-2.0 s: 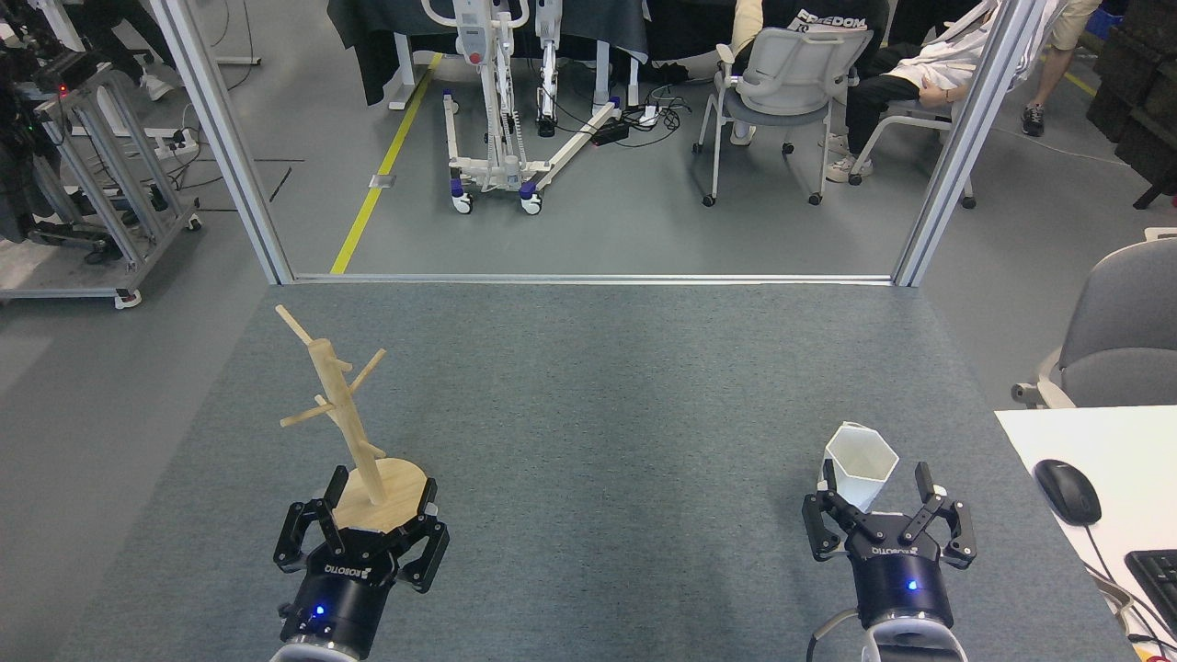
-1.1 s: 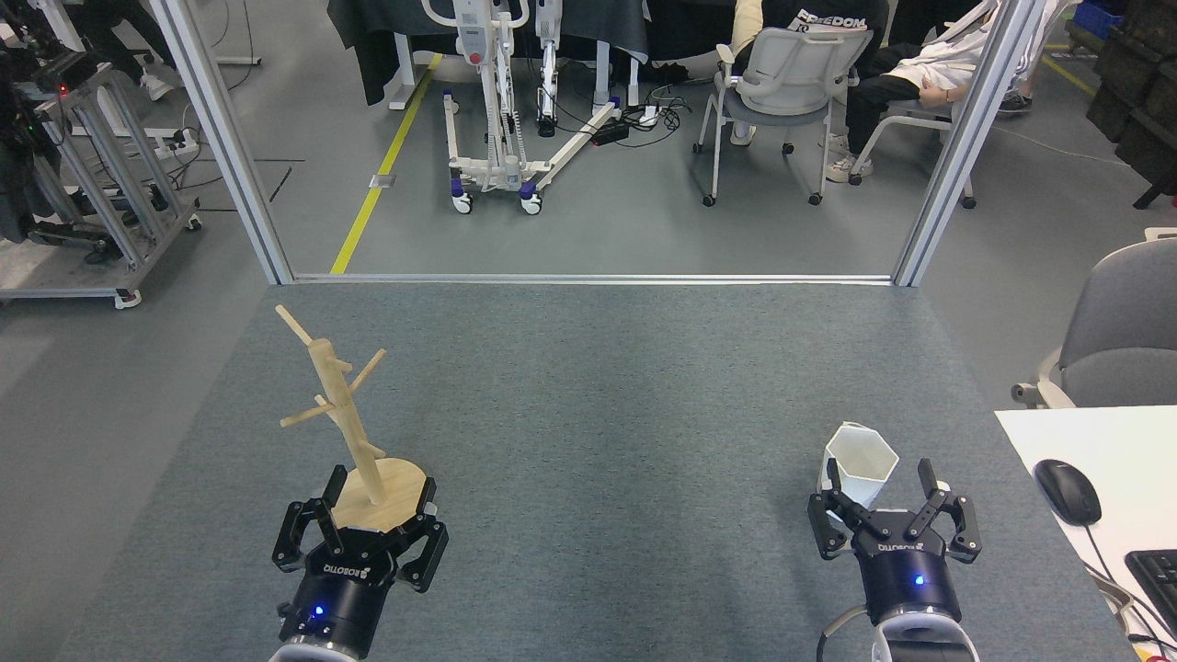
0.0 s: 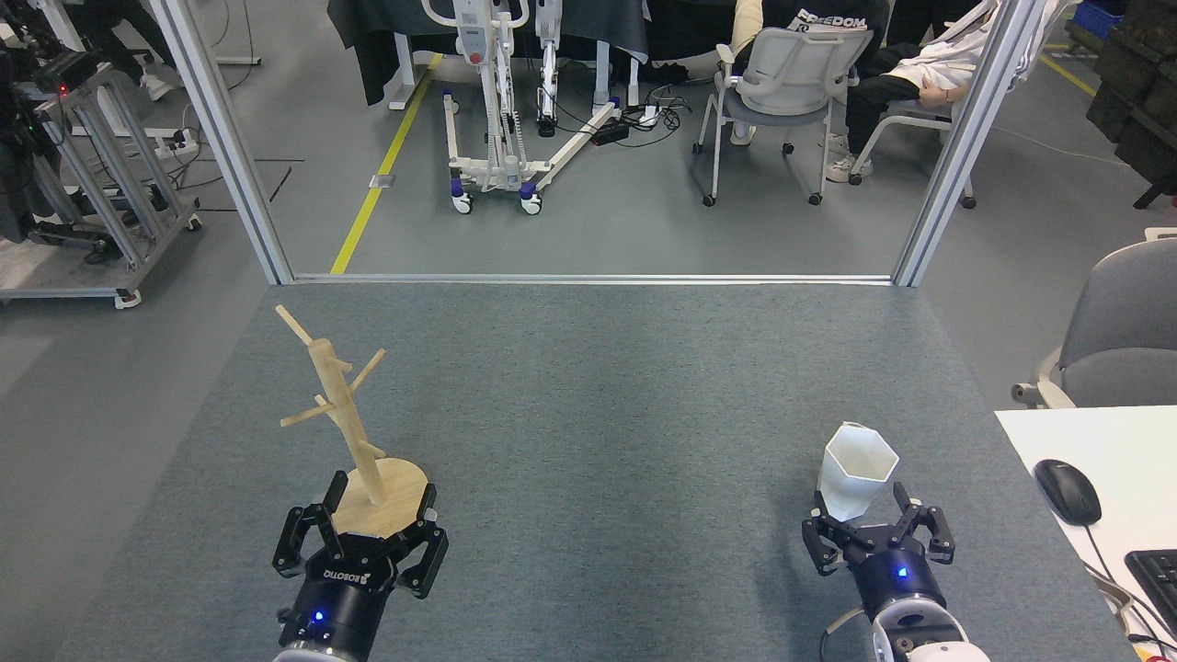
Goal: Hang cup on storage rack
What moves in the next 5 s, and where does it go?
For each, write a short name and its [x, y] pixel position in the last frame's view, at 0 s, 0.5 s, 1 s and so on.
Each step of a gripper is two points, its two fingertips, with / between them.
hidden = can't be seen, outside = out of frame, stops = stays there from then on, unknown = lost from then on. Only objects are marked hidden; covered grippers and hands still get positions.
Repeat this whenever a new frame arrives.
white hexagonal cup: [855, 471] [855, 471] [850, 465] [861, 467] [857, 466] [847, 458] [825, 427] [774, 377] [723, 335] [686, 324] [658, 332]
robot's left gripper: [333, 467]/[416, 476] [334, 468]/[417, 476] [332, 467]/[415, 476] [331, 467]/[414, 476] [331, 467]/[414, 477] [332, 468]/[415, 477] [335, 466]/[418, 475] [372, 468]/[454, 486] [494, 466]/[569, 492] [558, 467]/[635, 482] [587, 386]/[663, 405]
robot's right gripper: [891, 491]/[820, 501] [891, 478]/[821, 486] [883, 460]/[815, 470] [900, 459]/[831, 464] [884, 449]/[824, 454] [853, 445]/[832, 448] [826, 413]/[819, 415] [766, 352]/[766, 352] [710, 303]/[710, 303] [687, 290]/[687, 290] [659, 301]/[659, 301]

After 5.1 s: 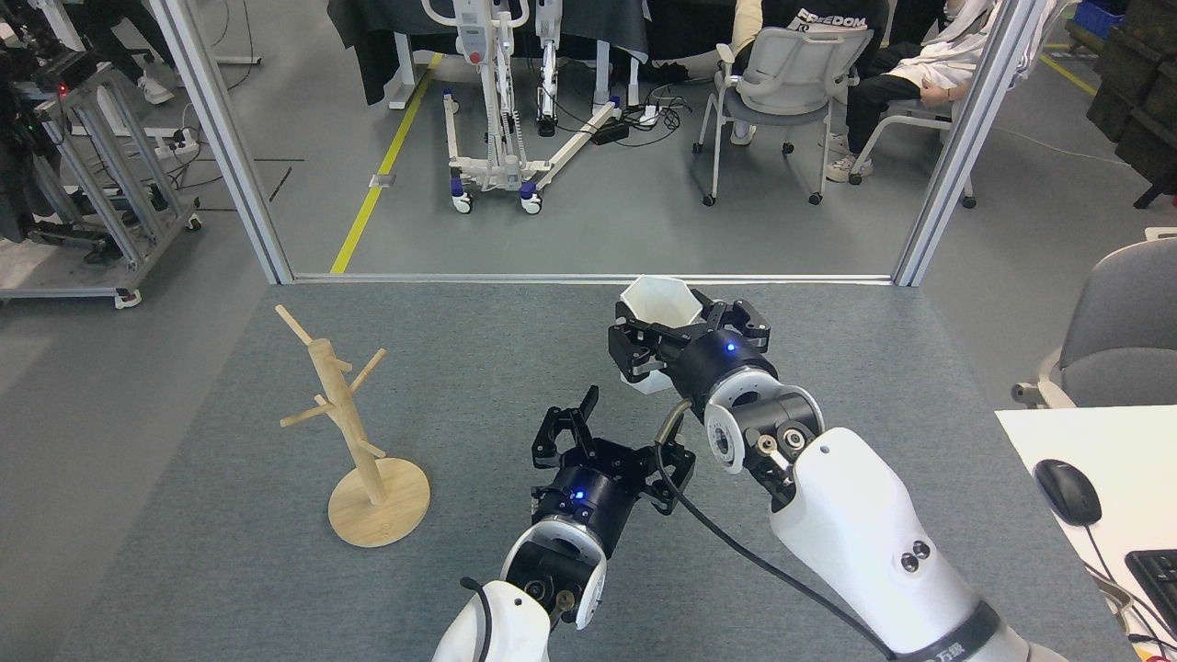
white hexagonal cup: [655, 333] [646, 338] [645, 340] [640, 343] [632, 344] [630, 344] [629, 345] [627, 347] [622, 351] [448, 427] [345, 496]
robot's left gripper: [590, 383]/[666, 402] [595, 379]/[669, 399] [589, 362]/[661, 382] [586, 339]/[658, 360] [594, 333]/[647, 347] [608, 336]/[635, 343] [616, 336]/[638, 342] [634, 335]/[657, 343] [628, 333]/[652, 344] [404, 405]/[434, 409] [278, 484]/[311, 482]
robot's right gripper: [655, 302]/[655, 302] [641, 307]/[641, 307] [642, 310]/[642, 310] [637, 318]/[637, 318] [629, 321]/[629, 321] [671, 316]/[595, 331] [672, 297]/[595, 310] [809, 193]/[726, 194] [953, 429]/[876, 427] [982, 494]/[902, 490] [1002, 479]/[916, 475]

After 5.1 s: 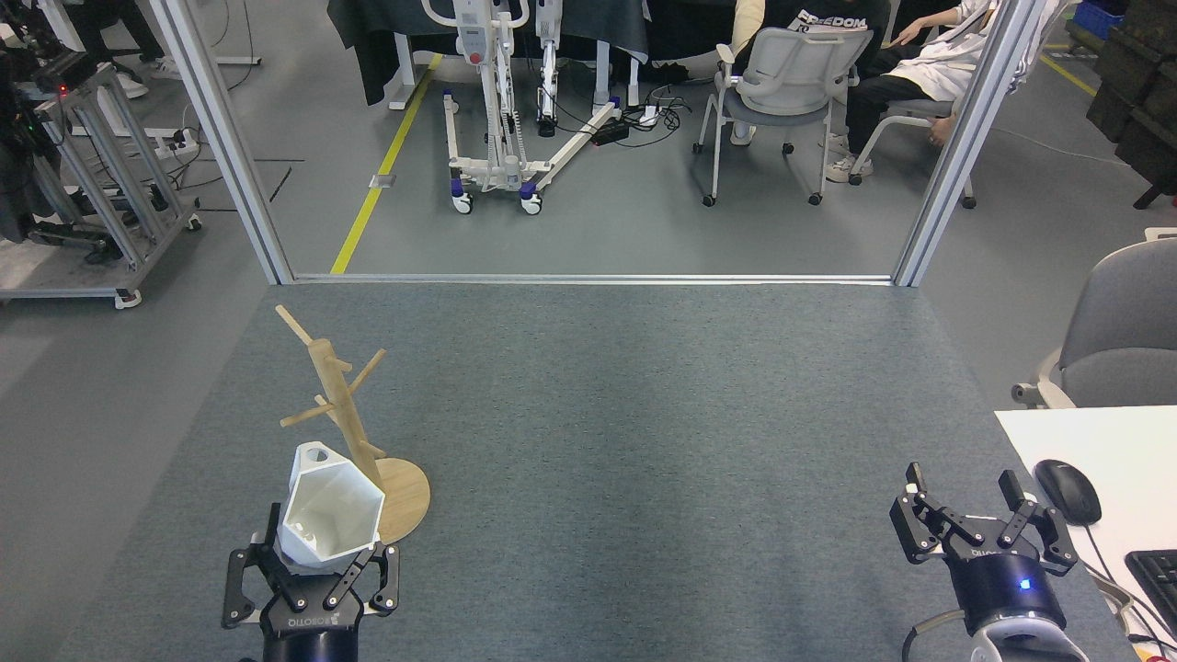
white hexagonal cup: [329, 509] [316, 475] [278, 476] [267, 465] [276, 451] [304, 445] [317, 452] [312, 456] [305, 462] stops
robot's left gripper: [284, 490]/[317, 489] [273, 455]/[306, 456] [222, 468]/[258, 465] [217, 453]/[255, 451] [226, 437]/[264, 435] [258, 432]/[295, 432] [261, 440]/[319, 441] [246, 447]/[338, 448] [252, 448]/[343, 449] [240, 435]/[342, 431] [345, 420]/[440, 440]

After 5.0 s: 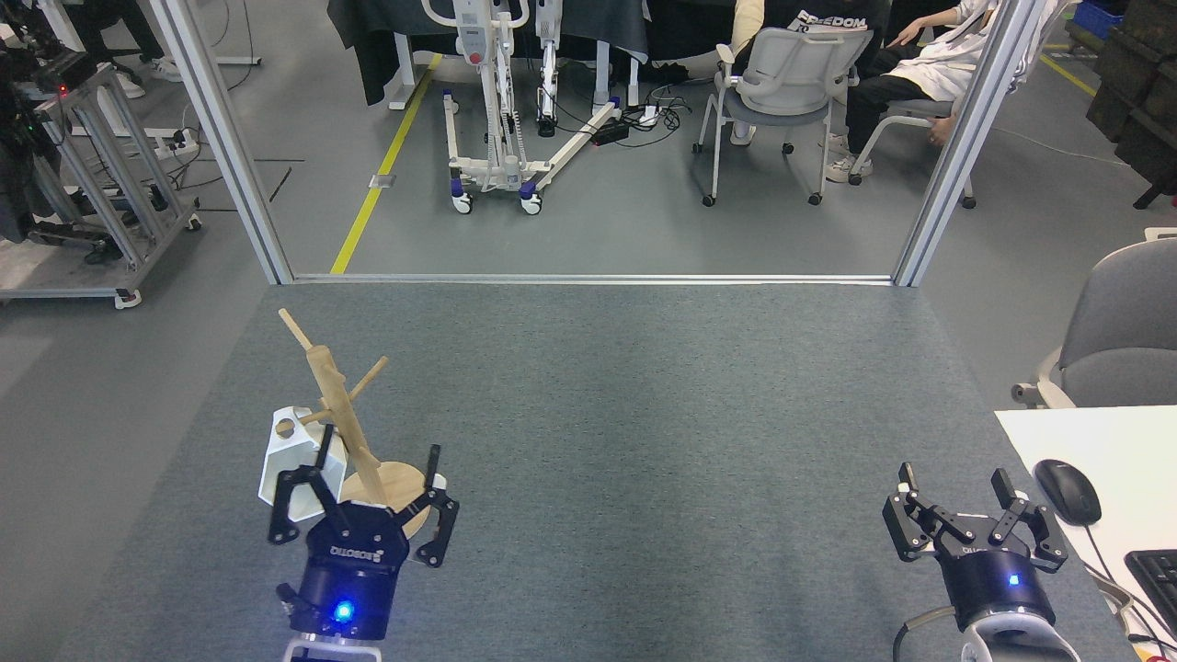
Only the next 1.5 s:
robot's left gripper: [323, 419]/[421, 435] [488, 429]/[567, 457] [492, 415]/[571, 430] [483, 407]/[562, 422]
robot's right gripper: [992, 476]/[907, 473] [1024, 471]/[936, 464] [1038, 478]/[950, 462] [1034, 488]/[948, 472]

